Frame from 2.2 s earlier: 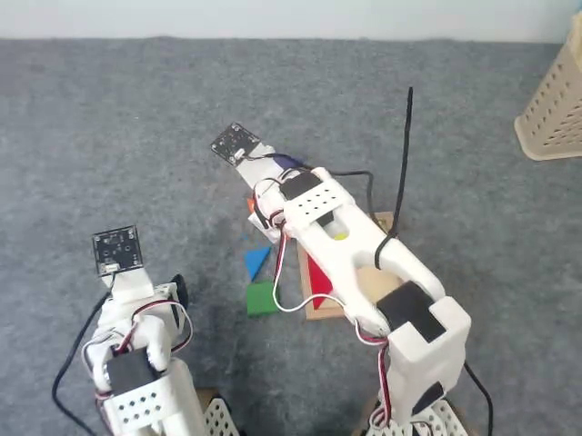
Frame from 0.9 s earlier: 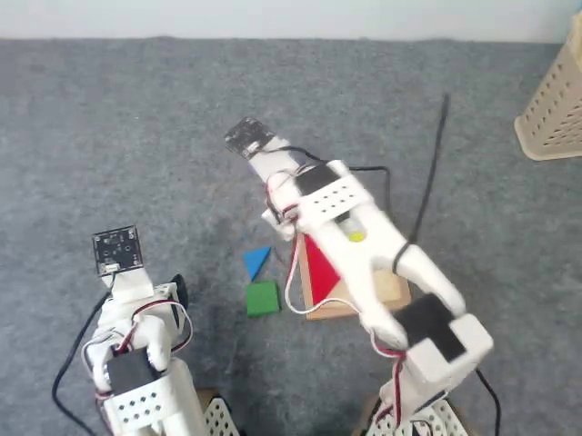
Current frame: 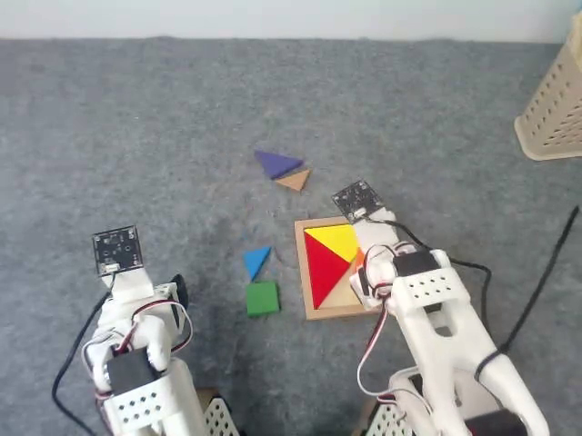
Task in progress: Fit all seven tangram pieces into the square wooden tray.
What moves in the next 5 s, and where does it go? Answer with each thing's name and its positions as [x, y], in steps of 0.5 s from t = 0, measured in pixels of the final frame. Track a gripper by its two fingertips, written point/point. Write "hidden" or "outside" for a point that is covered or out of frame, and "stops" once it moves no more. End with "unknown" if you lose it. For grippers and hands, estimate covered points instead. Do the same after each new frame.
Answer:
orange parallelogram: [371, 267] [365, 291] hidden hidden [382, 223] [380, 235] [382, 242] [381, 247] stops
right gripper: [366, 272]/[386, 262] [366, 295]/[369, 274] [354, 292]/[354, 270] [354, 278]/[360, 259] [374, 240]/[393, 233] [374, 236]/[395, 232] [371, 239]/[392, 234] [371, 241]/[393, 235] [373, 240]/[397, 234] [388, 231]/[411, 225] [404, 222]/[425, 216]

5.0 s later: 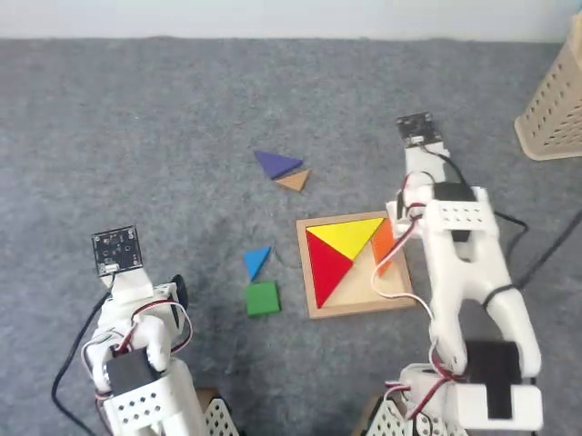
small tan triangle: [295, 180] [295, 180] hidden hidden hidden hidden hidden [344, 263] hidden hidden [344, 263]
purple triangle: [276, 163] [276, 163] [276, 163] hidden hidden [308, 220] [312, 226] stops
right gripper: [404, 222]/[425, 216] [375, 199]/[397, 192] [281, 166]/[305, 152] [278, 168]/[300, 154] [291, 188]/[312, 178] [311, 207]/[331, 199] [326, 206]/[346, 196] [334, 220]/[353, 208] [331, 256]/[350, 242] [303, 282]/[318, 264] [291, 288]/[306, 270]

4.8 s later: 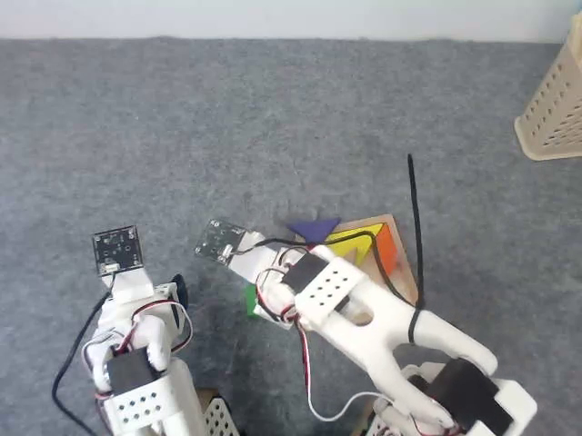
small tan triangle: [344, 263] hidden hidden [344, 263] hidden hidden hidden [370, 286] [370, 286] hidden hidden
purple triangle: [315, 230] [315, 230] [313, 230] [308, 229] [300, 228] [291, 226] stops
right gripper: [286, 298]/[298, 278] [300, 274]/[317, 258] [314, 254]/[333, 241] [324, 246]/[343, 234] [331, 256]/[347, 242] [337, 267]/[351, 250] [347, 264]/[362, 249] [358, 258]/[375, 246] [375, 272]/[393, 260] [374, 280]/[393, 270] [366, 279]/[385, 271]

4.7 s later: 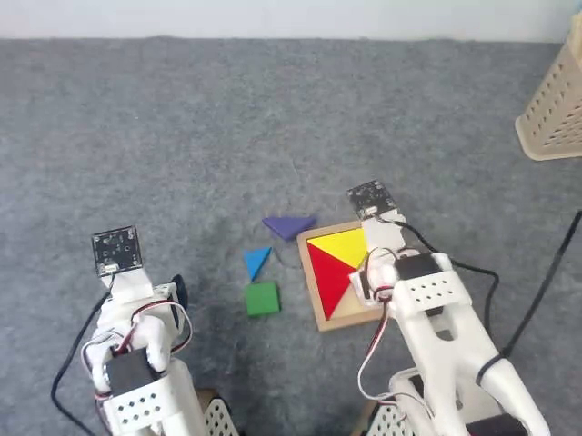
right gripper: [368, 278]/[387, 270] [365, 280]/[384, 272] [361, 283]/[380, 275] [357, 286]/[376, 278] [353, 292]/[370, 282] [351, 295]/[367, 284] [367, 288]/[382, 280] [367, 286]/[383, 279] [359, 291]/[375, 282] [360, 298]/[376, 289] [365, 294]/[380, 286]

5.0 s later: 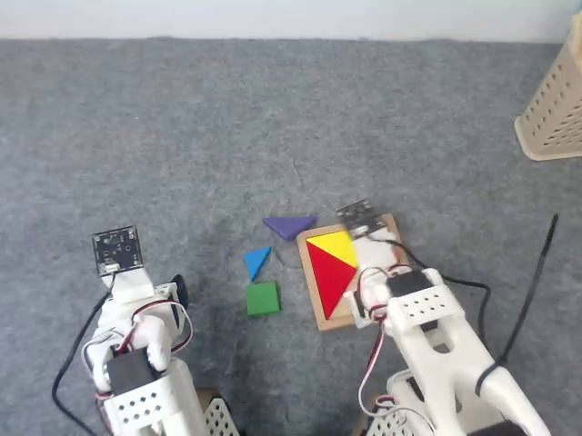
right gripper: [365, 294]/[380, 286] [366, 286]/[382, 279] [366, 275]/[382, 269] [361, 263]/[377, 257] [359, 263]/[376, 256] [370, 258]/[386, 253] [375, 261]/[391, 256] [375, 266]/[392, 260] [373, 268]/[389, 261] [371, 266]/[387, 259] [370, 263]/[386, 257]

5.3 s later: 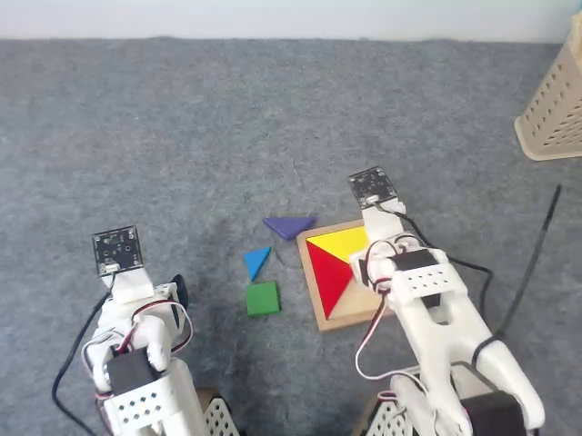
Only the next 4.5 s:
right gripper: [369, 262]/[386, 255] [370, 262]/[386, 256] [367, 259]/[383, 252] [371, 248]/[388, 241] [337, 254]/[355, 243] [280, 286]/[306, 266] [253, 307]/[279, 285] [266, 300]/[288, 281] [301, 290]/[321, 269] [366, 291]/[378, 265]

